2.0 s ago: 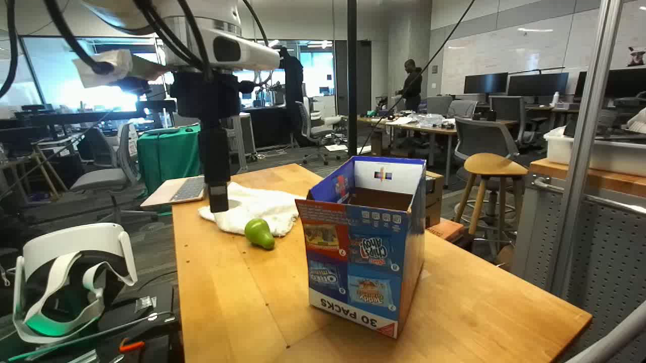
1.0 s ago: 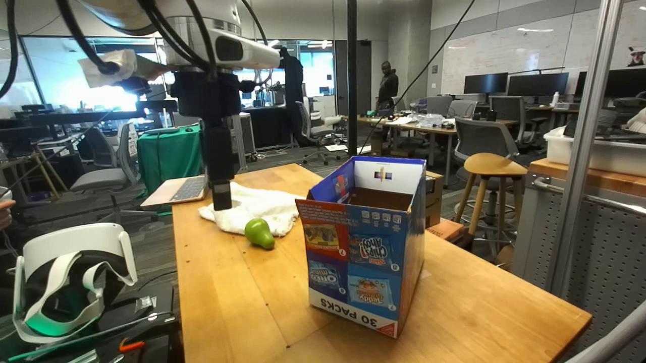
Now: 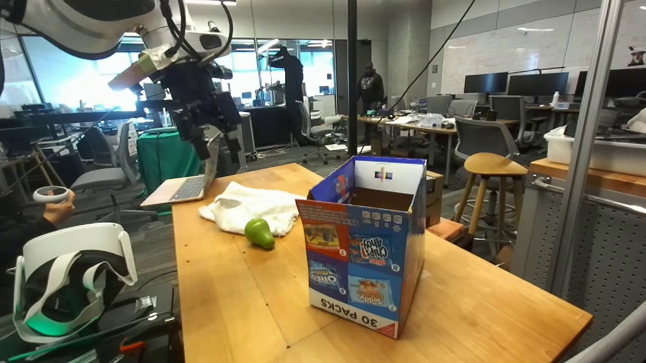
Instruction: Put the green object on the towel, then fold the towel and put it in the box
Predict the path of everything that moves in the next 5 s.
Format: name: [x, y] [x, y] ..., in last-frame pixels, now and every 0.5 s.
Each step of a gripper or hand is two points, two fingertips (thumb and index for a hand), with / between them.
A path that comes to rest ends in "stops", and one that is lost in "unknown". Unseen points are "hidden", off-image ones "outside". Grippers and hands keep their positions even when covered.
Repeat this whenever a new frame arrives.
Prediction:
green pear: [259, 234] [259, 234] [259, 234] [259, 234] [259, 234] [259, 234] [259, 234] [259, 234] [260, 234] [257, 224] [248, 204]
human hand: [61, 197]/[74, 195] [79, 205]/[94, 209] outside outside outside outside outside outside outside outside outside
gripper: [237, 152]/[208, 159] [246, 138]/[214, 151] [266, 151]/[236, 166] [268, 180]/[241, 194] [269, 196]/[244, 211] [265, 206]/[242, 222] [259, 205]/[237, 220] [264, 208]/[243, 222] [270, 219]/[248, 233] [268, 229]/[250, 239] [265, 223]/[245, 233]

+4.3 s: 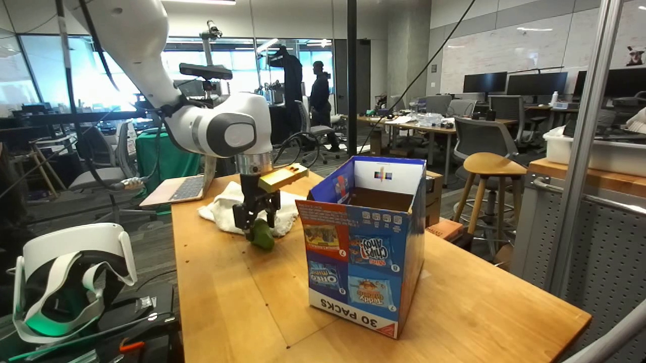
green pear: [260, 234] [252, 214] [244, 193] [236, 175] [239, 184] [241, 192] [244, 200] stops
human hand: outside outside outside [108, 216]/[118, 222] outside outside outside [71, 219]/[82, 224] outside outside outside
gripper: [270, 227]/[251, 239] [265, 230]/[246, 240] [265, 198]/[245, 208] [249, 170]/[229, 179] [253, 159]/[235, 167] [256, 184]/[239, 190] [256, 201]/[237, 206] [284, 201]/[258, 207] [286, 189]/[255, 193] [248, 180]/[216, 184] [222, 181]/[193, 189]

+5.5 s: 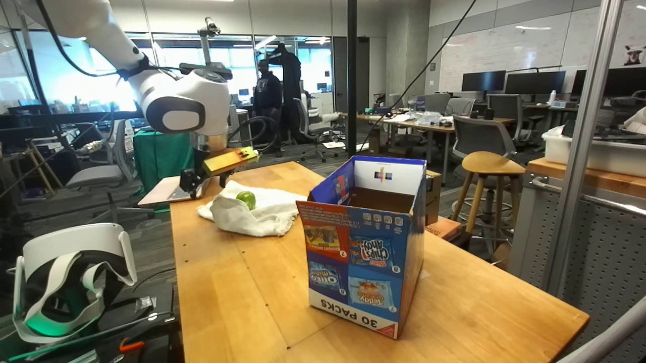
white towel: [252, 210] [252, 210] [254, 209] [251, 202] [247, 197] [249, 198] [256, 202] [262, 205] [270, 209] [277, 215] [283, 219]
gripper: [221, 187]/[194, 198] [228, 198]/[208, 209] [228, 201]/[221, 205] [227, 178]/[225, 178] [216, 171]/[215, 171] [230, 167]/[229, 167] [256, 174]/[254, 174] [267, 200]/[266, 200] [290, 204]/[280, 206] [336, 198]/[307, 202] [326, 198]/[295, 200]

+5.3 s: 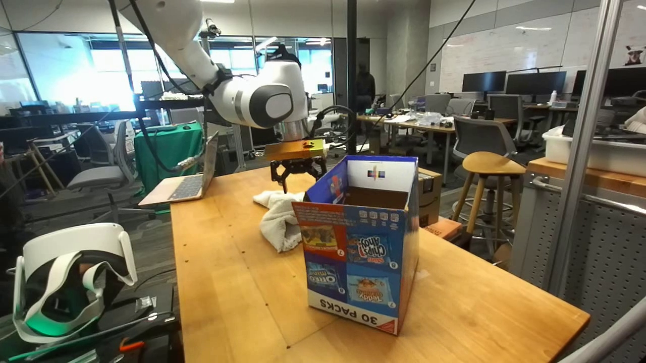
white towel: [283, 219] [283, 219] [283, 219] [282, 221] [282, 223] [282, 224] [276, 227] [267, 231] [259, 235] [251, 238] [244, 241]
gripper: [317, 190]/[287, 193] [316, 183]/[289, 194] [324, 189]/[299, 205] [317, 207]/[290, 221] [306, 217]/[278, 230] [299, 225]/[278, 235] [286, 230]/[279, 232] [263, 239]/[258, 240] [234, 248]/[228, 249] [250, 240]/[230, 243] [260, 248]/[220, 250]

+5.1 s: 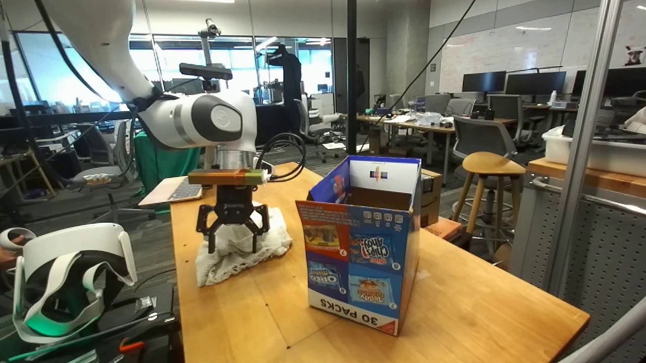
white towel: [243, 241] [243, 241] [243, 241] [243, 241] [243, 241] [244, 240] [251, 233] [253, 225] [242, 216] [229, 208] [232, 207]
human hand: [17, 239]/[27, 246] [12, 246]/[23, 252] [7, 253]/[19, 258] [3, 259]/[16, 262] outside outside outside [47, 213]/[64, 219] [68, 210]/[82, 215] [81, 216]/[94, 221] outside
gripper: [255, 251]/[215, 252] [229, 254]/[190, 249] [226, 246]/[192, 245] [237, 240]/[203, 243] [235, 263]/[199, 267] [222, 280]/[201, 281] [235, 259]/[230, 259] [243, 217]/[239, 218] [222, 195]/[218, 196] [208, 185]/[203, 186] [212, 181]/[208, 182]

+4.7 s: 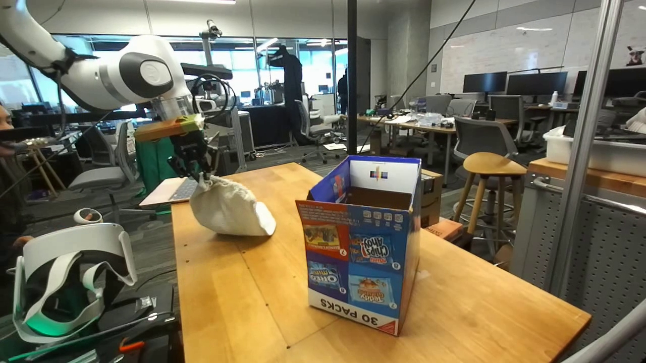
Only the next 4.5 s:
white towel: [229, 208] [233, 207] [236, 209] [239, 210] [248, 216] [249, 224] [241, 231] stops
human hand: [88, 216]/[99, 222] outside outside outside outside outside outside [24, 228]/[49, 231] outside outside
gripper: [209, 185]/[204, 186] [214, 182]/[210, 183] [224, 189]/[220, 189] [233, 192]/[229, 192] [247, 196]/[243, 196] [259, 216]/[255, 215] [244, 228]/[235, 226] [253, 221]/[227, 214] [234, 178]/[202, 177] [213, 174]/[180, 182]

